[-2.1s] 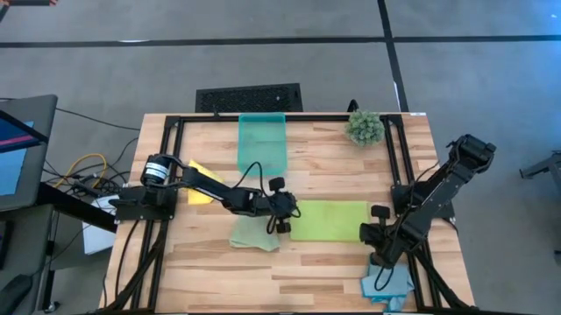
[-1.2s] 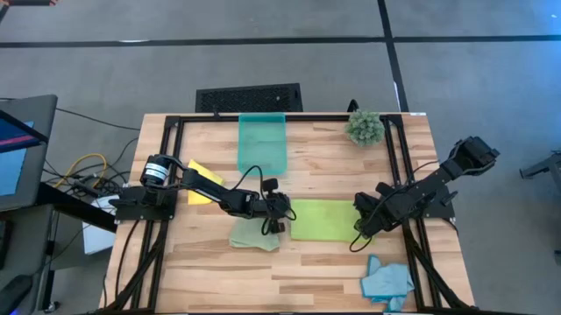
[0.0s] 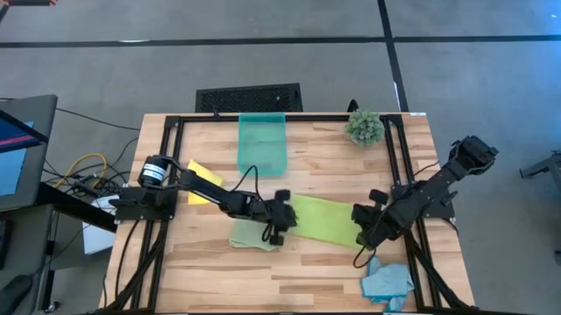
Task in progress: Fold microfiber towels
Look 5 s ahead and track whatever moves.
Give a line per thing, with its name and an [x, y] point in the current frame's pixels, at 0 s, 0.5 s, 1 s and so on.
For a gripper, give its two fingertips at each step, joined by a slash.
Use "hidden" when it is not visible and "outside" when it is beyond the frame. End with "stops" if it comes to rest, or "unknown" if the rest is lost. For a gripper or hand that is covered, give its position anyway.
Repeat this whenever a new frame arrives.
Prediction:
pale mint cloth: [254, 231] [254, 230] [252, 221] stops
robot's left gripper: [298, 222]/[297, 227] [290, 213]/[290, 218] [296, 208]/[296, 213] [291, 189]/[292, 193] [294, 197]/[295, 201] [294, 197]/[294, 202] [294, 197]/[295, 202] [298, 193]/[298, 198] [302, 199]/[302, 204] [300, 197]/[300, 202] [304, 192]/[305, 196]
robot's right gripper: [359, 217]/[360, 215] [352, 225]/[352, 224] [342, 237]/[343, 236] [340, 247]/[340, 246] [338, 265]/[335, 259] [330, 271]/[327, 264] [329, 265]/[329, 265] [328, 272]/[327, 271] [323, 278]/[321, 272] [332, 261]/[331, 253] [315, 253]/[314, 247]

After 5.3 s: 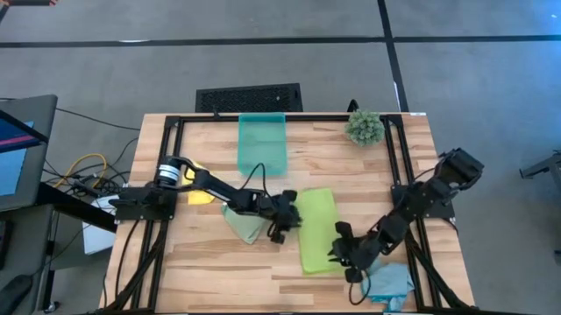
lime green microfiber towel: [320, 230] [317, 221] [315, 211] [313, 204] [313, 206] [315, 218] [316, 224] [317, 227] [317, 225] [317, 222] [316, 219]
robot's left gripper: [302, 217]/[300, 222] [296, 195]/[296, 200] [300, 234]/[298, 239] [302, 223]/[300, 231] [302, 229]/[300, 236] [304, 211]/[304, 216] [306, 226]/[306, 228] [309, 234]/[309, 234] [305, 235]/[305, 235] [288, 216]/[288, 216] [286, 210]/[286, 210]
robot's right gripper: [330, 261]/[329, 255] [330, 245]/[330, 238] [336, 248]/[335, 241] [318, 246]/[316, 236] [314, 244]/[313, 239] [319, 253]/[319, 253] [323, 259]/[322, 258] [327, 263]/[326, 263] [327, 239]/[327, 239] [320, 214]/[320, 214] [312, 211]/[312, 211]

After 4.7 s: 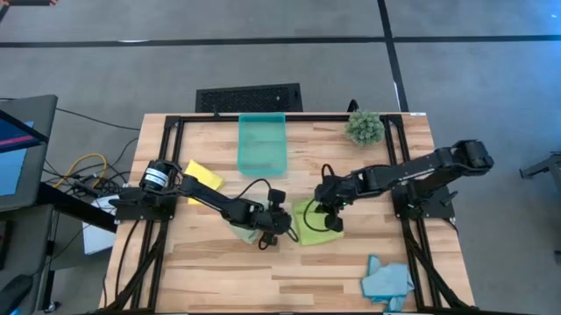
robot's right gripper: [315, 213]/[315, 212] [311, 203]/[311, 203] [313, 200]/[313, 200] [314, 207]/[314, 207] [326, 242]/[326, 242] [314, 214]/[314, 214] [312, 205]/[312, 204] [312, 202]/[312, 202] [311, 203]/[312, 199] [319, 203]/[320, 198] [328, 196]/[328, 195]

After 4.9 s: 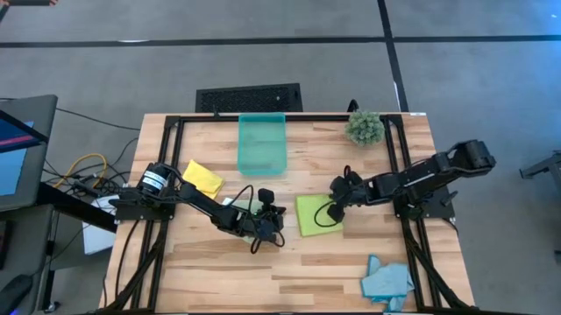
robot's left gripper: [285, 208]/[285, 208] [285, 208]/[285, 208] [285, 208]/[285, 208] [285, 208]/[285, 208] [285, 208]/[285, 208] [304, 230]/[304, 230] [300, 222]/[300, 222] [303, 227]/[303, 227] [296, 228]/[296, 228] [302, 220]/[302, 220] [304, 224]/[304, 224]
robot's right gripper: [329, 196]/[330, 196] [317, 197]/[318, 196] [307, 207]/[308, 206] [296, 233]/[296, 232] [321, 229]/[322, 229] [314, 235]/[314, 234] [323, 230]/[324, 230] [322, 226]/[323, 225] [327, 220]/[327, 219] [330, 231]/[330, 231] [328, 232]/[328, 231]

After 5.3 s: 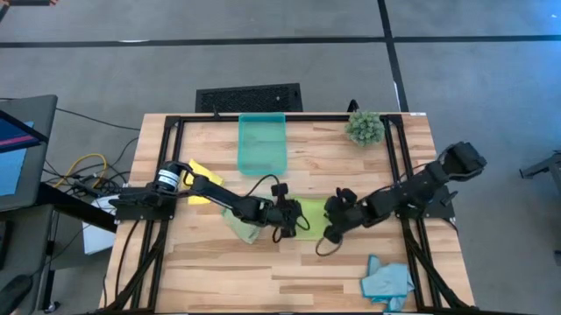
lime green microfiber towel: [309, 219] [307, 219] [307, 223] [308, 230] [309, 236] [309, 241] [310, 241] [311, 238] [312, 235] [313, 231] [314, 227]
robot's left gripper: [296, 205]/[296, 205] [294, 209]/[294, 209] [288, 214]/[288, 214] [286, 216]/[286, 216] [288, 218]/[288, 218] [292, 228]/[292, 228] [293, 231]/[293, 231] [281, 228]/[281, 228] [283, 226]/[283, 226] [293, 233]/[293, 233] [296, 228]/[296, 228]
robot's right gripper: [325, 215]/[325, 214] [324, 225]/[324, 224] [301, 244]/[301, 236] [299, 241]/[298, 235] [307, 257]/[307, 255] [312, 263]/[312, 262] [305, 235]/[304, 233] [306, 234]/[306, 233] [306, 228]/[306, 227] [306, 223]/[306, 219] [310, 218]/[310, 210]

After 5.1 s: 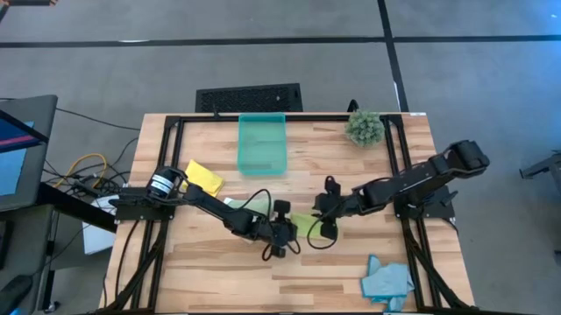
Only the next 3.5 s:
robot's left gripper: [296, 226]/[296, 226] [301, 222]/[301, 222] [293, 212]/[293, 212] [296, 219]/[296, 219] [293, 219]/[293, 219] [296, 224]/[296, 224] [292, 220]/[292, 220] [288, 220]/[288, 220]
robot's right gripper: [312, 216]/[313, 209] [319, 226]/[320, 223] [322, 223]/[322, 222] [324, 223]/[325, 220] [329, 220]/[330, 217] [329, 229]/[330, 223] [332, 231]/[333, 224] [317, 220]/[319, 208]

